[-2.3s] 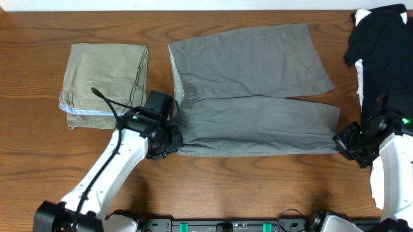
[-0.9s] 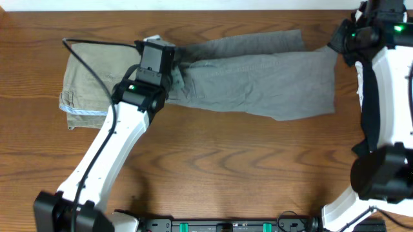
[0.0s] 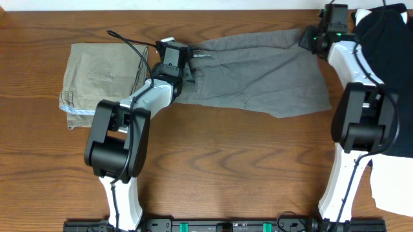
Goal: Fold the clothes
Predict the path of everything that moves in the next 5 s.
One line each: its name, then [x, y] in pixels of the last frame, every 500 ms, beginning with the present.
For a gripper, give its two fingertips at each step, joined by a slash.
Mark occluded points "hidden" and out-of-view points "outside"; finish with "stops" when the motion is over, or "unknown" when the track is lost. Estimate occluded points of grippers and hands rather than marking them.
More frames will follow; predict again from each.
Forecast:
robot's left gripper: [174, 64]/[176, 64] [162, 52]/[178, 50] [180, 49]/[181, 49] [190, 55]/[191, 55] [178, 53]/[179, 53] [176, 34]/[177, 34] [190, 58]/[191, 58] [190, 58]/[191, 58] [195, 52]/[196, 52] [218, 76]/[219, 76] [223, 67]/[224, 67]
robot's right gripper: [305, 38]/[308, 39] [293, 30]/[313, 34] [289, 29]/[289, 29] [274, 42]/[274, 42] [272, 40]/[272, 40] [271, 38]/[271, 38] [240, 93]/[240, 93] [240, 113]/[240, 113] [250, 88]/[250, 88] [251, 96]/[251, 96] [249, 105]/[249, 105]

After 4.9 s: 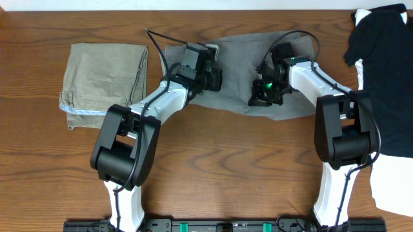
robot's left gripper: [222, 72]/[223, 72] [217, 53]/[218, 53] [200, 54]/[201, 54] [197, 41]/[198, 41] [177, 39]/[179, 39] [171, 40]/[173, 40] [153, 46]/[166, 45] [159, 81]/[171, 80] [160, 101]/[172, 100] [158, 92]/[165, 91] [198, 80]/[200, 80]
robot's right gripper: [249, 105]/[249, 105] [270, 89]/[270, 89] [291, 97]/[292, 97] [292, 108]/[294, 108] stops

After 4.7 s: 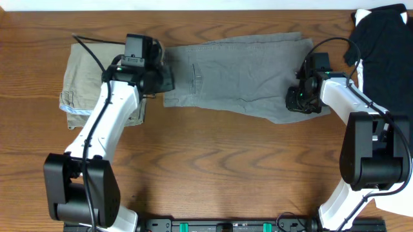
robot's left gripper: [170, 78]/[175, 78] [203, 92]/[205, 92] [204, 98]/[207, 98] [188, 66]/[195, 65] [183, 93]/[190, 92] [183, 83]/[188, 82] [181, 48]/[188, 48] [182, 55]/[189, 55] [161, 71]/[178, 70] [163, 87]/[180, 85] [166, 88]/[179, 87]

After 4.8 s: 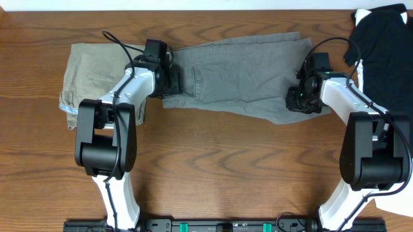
grey shorts: [249, 77] [249, 77] [246, 77] [241, 78] [238, 79] stops
robot's left gripper: [165, 88]/[180, 86] [172, 88]/[175, 88] [171, 81]/[173, 81] [167, 65]/[170, 65] [169, 62]/[172, 61] [169, 62]/[172, 61] [154, 71]/[172, 70] [150, 88]/[168, 86] [153, 91]/[168, 89] [164, 91]/[164, 90] [162, 76]/[162, 76]
robot's right gripper: [290, 107]/[295, 108] [293, 108]/[294, 108] [290, 74]/[291, 74] [256, 64]/[256, 64] [241, 81]/[241, 81] [235, 80]/[235, 80] [230, 89]/[230, 89] [230, 89]/[230, 89] [230, 89]/[230, 89] [231, 89]/[231, 89] [234, 86]/[235, 86]

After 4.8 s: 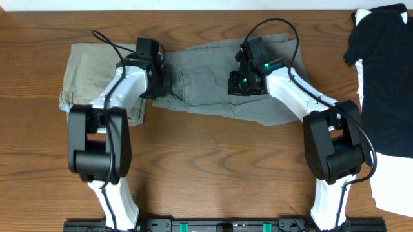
grey shorts: [237, 80] [235, 79] [232, 78] [230, 78] [229, 78] [227, 77] [227, 77] [227, 78] [227, 78] [227, 78] [231, 78]
robot's left gripper: [163, 87]/[164, 87] [162, 67]/[163, 67] [168, 66]/[169, 66] [170, 63]/[170, 63] [173, 63]/[174, 63] [172, 57]/[173, 57] [175, 59]/[175, 59] [176, 60]/[177, 60] [177, 61]/[177, 61] [176, 61]/[177, 61] [190, 62]/[190, 62]
robot's right gripper: [231, 89]/[231, 89] [237, 85]/[237, 85] [228, 101]/[228, 101] [223, 106]/[223, 106] [225, 74]/[225, 74] [211, 85]/[211, 85] [216, 67]/[216, 67] [210, 53]/[210, 53] [202, 61]/[202, 61] [242, 59]/[242, 59] [270, 95]/[270, 95]

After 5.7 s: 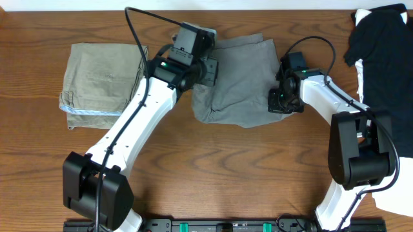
grey shorts: [239, 79] [243, 79] [245, 80] [247, 81] [249, 81] [251, 82] [252, 82] stops
robot's left gripper: [211, 66]/[212, 67] [224, 61]/[224, 62] [241, 67]/[243, 67] [248, 72]/[249, 72] [259, 77]/[260, 77] [261, 76]/[262, 77] [256, 65]/[278, 73] [224, 54]/[240, 57] [222, 71]/[236, 74] [221, 76]/[235, 79] [220, 68]/[233, 71]
robot's right gripper: [276, 110]/[276, 110] [276, 113]/[276, 113] [277, 114]/[277, 114] [276, 113]/[276, 113] [276, 113]/[276, 113] [285, 114]/[285, 114] [301, 101]/[301, 101] [283, 70]/[283, 70] [265, 95]/[265, 95] [271, 111]/[271, 111] [273, 111]/[273, 111]

